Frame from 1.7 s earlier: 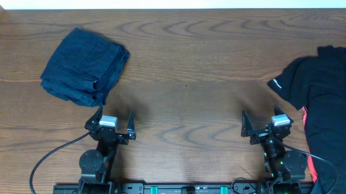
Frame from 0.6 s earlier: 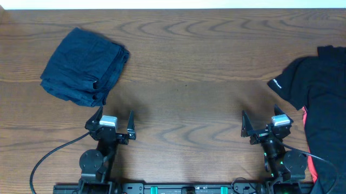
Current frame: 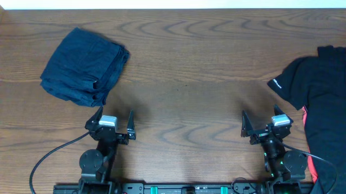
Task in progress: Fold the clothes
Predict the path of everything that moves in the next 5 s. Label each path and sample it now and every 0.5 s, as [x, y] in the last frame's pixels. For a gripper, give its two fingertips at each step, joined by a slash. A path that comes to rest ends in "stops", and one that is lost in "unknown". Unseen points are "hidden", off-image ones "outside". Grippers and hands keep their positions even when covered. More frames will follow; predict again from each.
robot's left gripper: [104, 107]/[132, 111] [116, 110]/[141, 114] [118, 100]/[144, 101] [123, 81]/[148, 79] [126, 94]/[151, 91] stops
robot's right gripper: [244, 111]/[272, 106] [239, 113]/[263, 103] [236, 107]/[258, 101] [241, 78]/[266, 80] [262, 72]/[285, 83] [267, 78]/[278, 84] [276, 76]/[276, 76] [266, 71]/[276, 75] [265, 79]/[265, 79] [229, 71]/[230, 71] [263, 63]/[276, 70]

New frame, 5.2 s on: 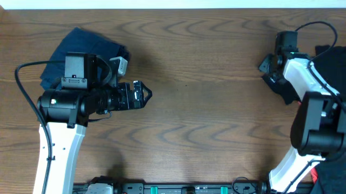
black polo shirt with white logo: [325, 109] [325, 109] [298, 104] [274, 105] [261, 108] [261, 108] [261, 108] [261, 108] [261, 108] [261, 108] [250, 110]
robot's left gripper: [126, 96]/[151, 94] [126, 96]/[151, 94] [126, 97]/[151, 95] [117, 92]/[144, 92] [133, 91]/[160, 92] [168, 98]/[184, 104] [171, 101]/[184, 105] [181, 112]/[182, 112] [143, 120]/[144, 120] [168, 114]/[180, 116] [165, 127]/[166, 127]
robot's right gripper: [264, 67]/[277, 75] [266, 78]/[266, 78] [224, 65]/[224, 65] [166, 101]/[173, 98] [230, 64]/[241, 67] [248, 71]/[259, 74] [248, 73]/[259, 77] [247, 74]/[259, 78] [251, 72]/[263, 76] [251, 74]/[264, 77] [251, 74]/[264, 78]

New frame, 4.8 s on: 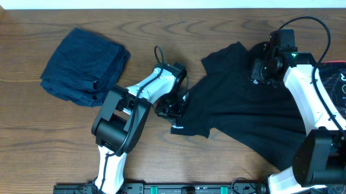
black polo shirt with white logo: [261, 108] [229, 113] [213, 116] [211, 117] [211, 117] [211, 117] [211, 117] [213, 116] [216, 114] [219, 112] [209, 110]
robot's left gripper: [176, 124]/[176, 124] [139, 124]/[139, 124] [116, 134]/[117, 133] [103, 125]/[120, 119] [103, 124]/[120, 119] [103, 123]/[120, 117] [105, 121]/[122, 115] [112, 118]/[128, 113] [139, 111]/[154, 113] [173, 91]/[174, 91] [174, 89]/[175, 89]
robot's right gripper: [251, 74]/[264, 78] [250, 74]/[265, 78] [231, 62]/[246, 64] [204, 82]/[215, 81] [215, 84]/[215, 84] [253, 57]/[261, 58] [248, 64]/[263, 68] [239, 78]/[250, 78] [263, 77]/[275, 81] [260, 62]/[270, 65] [259, 76]/[268, 79]

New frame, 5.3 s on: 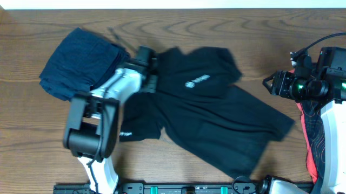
black polo shirt with white logo: [199, 108] [178, 107] [178, 107] [178, 107] [178, 107] [178, 107] [178, 107] [178, 107] [179, 107] [187, 106] [195, 107]
robot's left gripper: [143, 86]/[143, 86] [115, 81]/[119, 81] [120, 83]/[128, 83] [124, 91]/[133, 90] [124, 92]/[133, 92] [124, 93]/[133, 92] [124, 93]/[133, 92] [124, 94]/[133, 93] [124, 94]/[133, 93] [124, 94]/[133, 94] [144, 87]/[155, 90]
robot's right gripper: [264, 82]/[277, 85] [250, 95]/[262, 99] [251, 111]/[266, 116] [252, 115]/[263, 121] [255, 118]/[260, 121] [257, 121]/[264, 125] [263, 120]/[271, 125] [262, 118]/[270, 123] [269, 120]/[269, 120] [292, 95]/[292, 95] [299, 102]/[299, 102]

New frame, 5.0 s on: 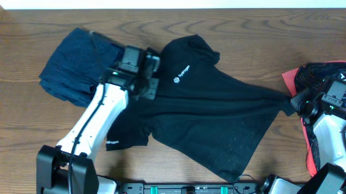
black polo shirt with white logo: [196, 107] [193, 106] [190, 106] [181, 105] [180, 105] [192, 107] [207, 109] [210, 110] [203, 114] [194, 117] [189, 120]
robot's left gripper: [147, 85]/[158, 88] [166, 73]/[171, 75] [141, 70]/[144, 71] [133, 69]/[140, 70] [121, 57]/[139, 59] [118, 74]/[138, 76] [118, 81]/[138, 83] [127, 111]/[144, 112] [131, 127]/[131, 127] [108, 141]/[109, 141] [107, 139]/[110, 138]
robot's right gripper: [299, 102]/[299, 102] [290, 101]/[290, 101] [291, 94]/[291, 94] [283, 84]/[296, 94] [259, 106]/[269, 112] [256, 114]/[256, 114] [289, 104]/[302, 115] [274, 90]/[287, 99] [270, 87]/[283, 95] [276, 84]/[290, 92] [263, 89]/[272, 95]

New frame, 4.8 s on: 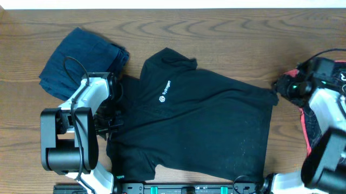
black polo shirt with white logo: [189, 120] [189, 120] [190, 117] [191, 118] [192, 119] [195, 120] [195, 120] [190, 115] [184, 109] [178, 104] [186, 103]
robot's left gripper: [107, 139]/[110, 139] [107, 139]/[110, 138] [107, 136]/[111, 135] [107, 124]/[116, 122] [118, 102]/[129, 100] [158, 76]/[167, 78] [172, 76]/[173, 76] [149, 59]/[150, 60] [133, 59]/[146, 61] [119, 63]/[138, 65] [118, 81]/[137, 82]
robot's right gripper: [272, 85]/[284, 92] [263, 90]/[263, 90] [271, 67]/[282, 75] [269, 99]/[279, 108] [276, 114]/[276, 114] [288, 123]/[288, 123] [288, 122]/[288, 122] [280, 115]/[284, 119] [283, 83]/[288, 86] [246, 74]/[246, 74] [258, 63]/[258, 63]

